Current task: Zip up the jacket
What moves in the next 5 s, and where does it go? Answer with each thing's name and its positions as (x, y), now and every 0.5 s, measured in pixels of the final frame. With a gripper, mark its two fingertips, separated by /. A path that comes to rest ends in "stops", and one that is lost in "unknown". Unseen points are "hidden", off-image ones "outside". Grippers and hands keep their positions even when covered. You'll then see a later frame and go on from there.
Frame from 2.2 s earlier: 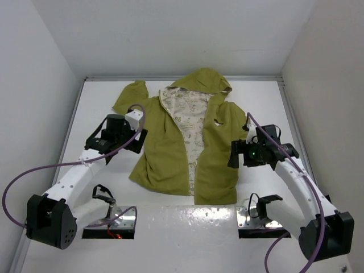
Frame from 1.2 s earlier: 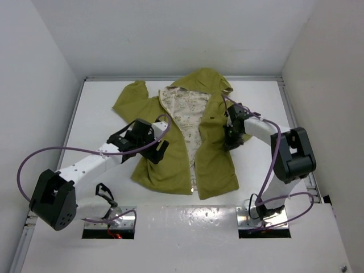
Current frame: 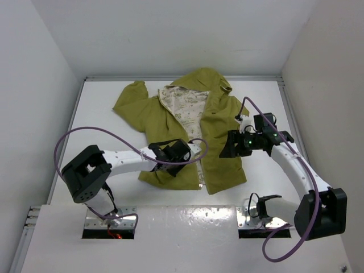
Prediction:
robot's left gripper: (176, 169)/(177, 171) (179, 165)/(179, 165) (178, 162)/(178, 162) (176, 158)/(176, 158) (162, 143)/(171, 152) (160, 148)/(171, 159) (162, 156)/(171, 163) (165, 158)/(171, 164) (168, 160)/(170, 162) (169, 161)/(169, 162) (166, 160)/(166, 160)
robot's right gripper: (220, 155)/(230, 154) (210, 158)/(217, 157) (192, 162)/(196, 160) (185, 162)/(188, 160) (178, 157)/(178, 157) (169, 150)/(169, 150) (167, 147)/(167, 147) (166, 149)/(166, 149) (165, 148)/(165, 148) (165, 148)/(166, 148) (199, 148)/(203, 146)

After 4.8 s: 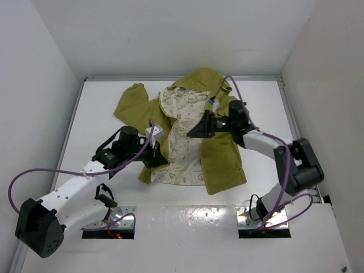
robot's left gripper: (168, 161)/(168, 162) (162, 154)/(162, 154) (160, 150)/(160, 150) (158, 148)/(158, 148) (157, 149)/(157, 149) (156, 150)/(156, 150) stops
robot's right gripper: (187, 134)/(189, 135) (211, 193)/(218, 187) (210, 186)/(222, 178) (213, 190)/(226, 184) (211, 190)/(223, 185) (216, 190)/(216, 190) (207, 189)/(216, 183) (214, 191)/(224, 184) (213, 191)/(223, 184) (213, 191)/(217, 189) (214, 191)/(214, 191)

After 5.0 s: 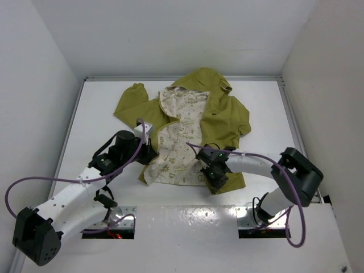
robot's left gripper: (156, 153)/(156, 153) (165, 156)/(165, 156) (175, 160)/(175, 160) stops
robot's right gripper: (214, 191)/(214, 191) (197, 165)/(197, 165) (188, 149)/(188, 149) (185, 153)/(185, 152) (184, 154)/(184, 154) (183, 153)/(183, 153) (182, 157)/(182, 156) (182, 160)/(182, 159) (184, 154)/(184, 154) stops

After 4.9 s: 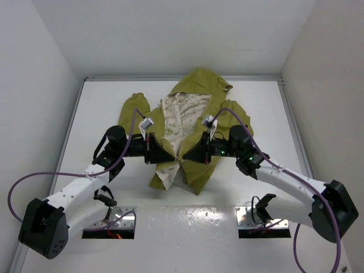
robot's right gripper: (183, 155)/(183, 155) (183, 154)/(183, 154) (183, 155)/(183, 155) (183, 156)/(183, 156) (183, 155)/(183, 155) (183, 154)/(183, 154) (183, 154)/(183, 154) (182, 157)/(182, 157) (184, 163)/(184, 163) (185, 168)/(185, 167) (183, 169)/(183, 166)

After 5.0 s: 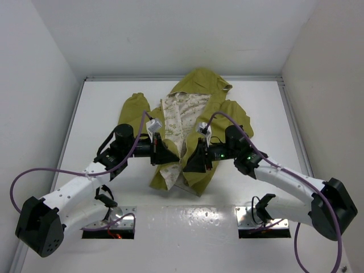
robot's left gripper: (179, 158)/(179, 158) (179, 157)/(179, 157) (179, 157)/(179, 157) (179, 159)/(179, 159) (179, 161)/(179, 161) (174, 147)/(177, 150) (170, 143)/(172, 146) (175, 154)/(177, 157) (178, 160)/(180, 163) (179, 161)/(181, 163) (180, 162)/(182, 163)
robot's right gripper: (183, 169)/(183, 166) (183, 162)/(183, 159) (183, 161)/(183, 160) (183, 166)/(183, 166) (184, 170)/(184, 169) (186, 174)/(186, 174) (185, 174)/(185, 174) (182, 169)/(182, 169) stops

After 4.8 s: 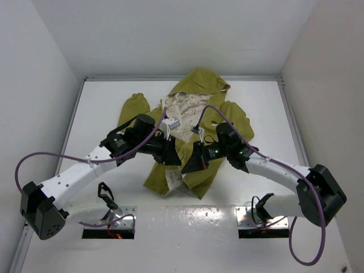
olive green hooded jacket: (186, 134) (186, 134) (186, 134) (186, 134) (187, 136) (187, 137) (187, 137) (187, 137) (180, 138) (176, 139) (175, 139)
robot's left gripper: (180, 162)/(182, 163) (181, 163)/(181, 163) (185, 158)/(185, 158) (186, 160)/(186, 160) (183, 153)/(191, 162) (168, 136)/(169, 137) (175, 122)/(175, 122) (172, 132)/(172, 132) (167, 153)/(167, 153) (171, 138)/(175, 141) (172, 138)/(178, 144)
robot's right gripper: (181, 171)/(181, 171) (181, 172)/(181, 172) (182, 174)/(182, 174) (186, 177)/(186, 177) (209, 203)/(209, 195) (216, 177)/(217, 177) (211, 174)/(212, 174) (214, 169)/(214, 169) (209, 137)/(209, 137) (219, 125)/(228, 129) (232, 158)/(237, 165)

